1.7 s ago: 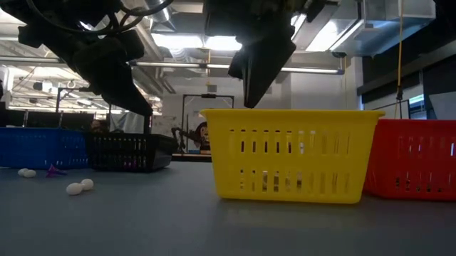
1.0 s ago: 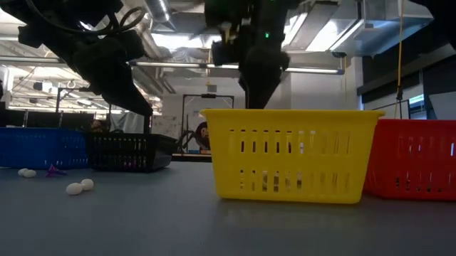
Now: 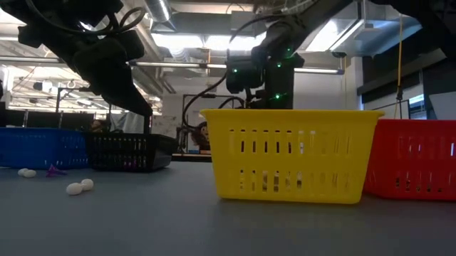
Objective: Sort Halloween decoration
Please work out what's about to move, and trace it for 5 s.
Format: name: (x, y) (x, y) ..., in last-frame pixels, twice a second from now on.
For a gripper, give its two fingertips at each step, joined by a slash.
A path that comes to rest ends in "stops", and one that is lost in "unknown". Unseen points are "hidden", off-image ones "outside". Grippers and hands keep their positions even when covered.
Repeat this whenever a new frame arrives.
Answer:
robot's right gripper: (275, 168)/(277, 166) (276, 173)/(277, 171) (277, 173)/(278, 172) (276, 167)/(277, 167) (273, 145)/(274, 146) (277, 154)/(278, 154) (272, 164)/(274, 163) (277, 174)/(279, 172) (279, 174)/(279, 174) (278, 170)/(278, 170) (278, 165)/(278, 165)

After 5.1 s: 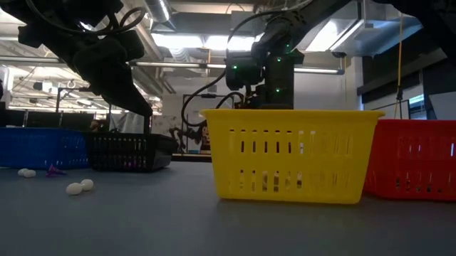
black toy spider: hidden hidden hidden hidden hidden (295, 105) (348, 92) (371, 92) hidden hidden hidden
robot's left gripper: (150, 115)/(151, 113) (150, 115)/(151, 113) (150, 115)/(151, 113) (150, 115)/(151, 113) (150, 115)/(151, 113) (150, 115)/(151, 113) (150, 115)/(151, 113) (150, 115)/(151, 113) (150, 115)/(151, 113) (150, 103)/(148, 99) (108, 22)/(94, 9)
robot's right gripper: (278, 165)/(278, 165) (278, 165)/(278, 165) (279, 165)/(279, 165) (276, 145)/(276, 145) (282, 132)/(282, 132) (296, 100)/(296, 100) (350, 85)/(350, 85) (374, 83)/(374, 83) (390, 111)/(390, 111) (382, 114)/(370, 113) (386, 114)/(367, 113)

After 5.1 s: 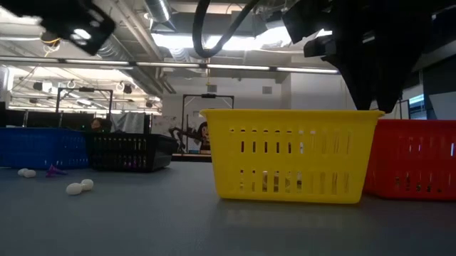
white toy bone: hidden hidden hidden hidden hidden hidden hidden (7, 187) (8, 187) (9, 187) (23, 185)
robot's left gripper: (89, 19)/(72, 5) outside outside outside outside outside outside outside outside outside (7, 174)/(6, 174)
robot's right gripper: (386, 114)/(366, 113) (379, 116)/(359, 115) (377, 116)/(358, 114) (376, 116)/(357, 115) (372, 117)/(354, 115) (372, 117)/(353, 115) (372, 117)/(353, 115) (373, 117)/(354, 115) (365, 107)/(347, 105) (337, 86)/(324, 84) (320, 93)/(311, 91)

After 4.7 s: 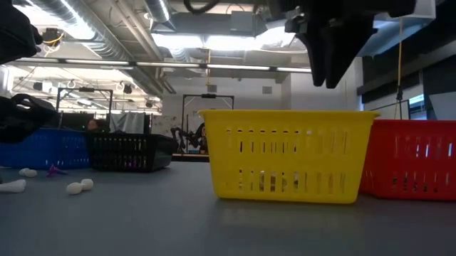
white toy bone: (9, 187) (33, 184) (47, 182) (48, 182) (51, 182) (56, 182) (60, 181) hidden hidden hidden hidden
robot's left gripper: outside (32, 167)/(31, 167) (51, 162)/(51, 162) (62, 174)/(51, 169) (51, 206)/(38, 208) (48, 204)/(47, 205) (46, 190)/(46, 190) (74, 119)/(74, 119) (86, 89)/(86, 89) (73, 107)/(73, 107) (76, 107)/(76, 107)
robot's right gripper: (330, 89)/(319, 87) (314, 95)/(305, 92) (312, 95)/(304, 93) (312, 95)/(304, 93) (312, 95)/(304, 93) (312, 95)/(304, 93) (312, 95)/(304, 93) (312, 95)/(303, 93) (283, 93)/(275, 91) (230, 88)/(231, 88) (230, 94)/(231, 94)

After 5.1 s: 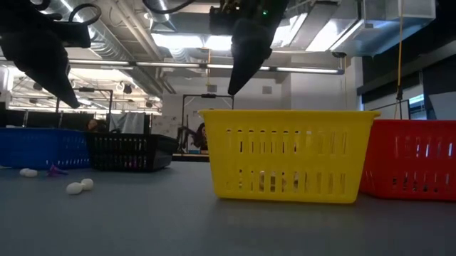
robot's right gripper: (230, 94)/(231, 95) (229, 134)/(230, 134) (234, 162)/(235, 161) (235, 164)/(235, 163) (235, 172)/(235, 170) (236, 173)/(236, 171) (236, 172)/(236, 171) (238, 163)/(238, 163) (236, 133)/(235, 134) (250, 121)/(247, 122) (266, 117)/(262, 118)

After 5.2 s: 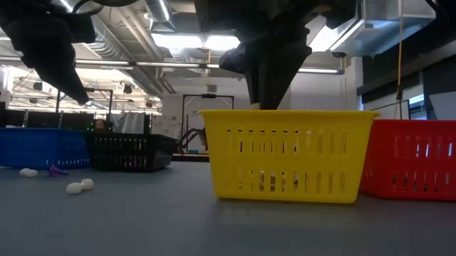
robot's left gripper: (85, 102)/(85, 100) (109, 84)/(109, 79) (123, 68)/(123, 62) stops
robot's right gripper: (266, 117)/(261, 118) (268, 119)/(255, 120) (298, 103)/(284, 106) (306, 121)/(295, 122) (314, 152)/(305, 153) (308, 162)/(299, 162) (307, 167)/(298, 167) (309, 178)/(299, 177) (306, 178)/(303, 178) (294, 160)/(291, 160) (272, 121)/(270, 122)

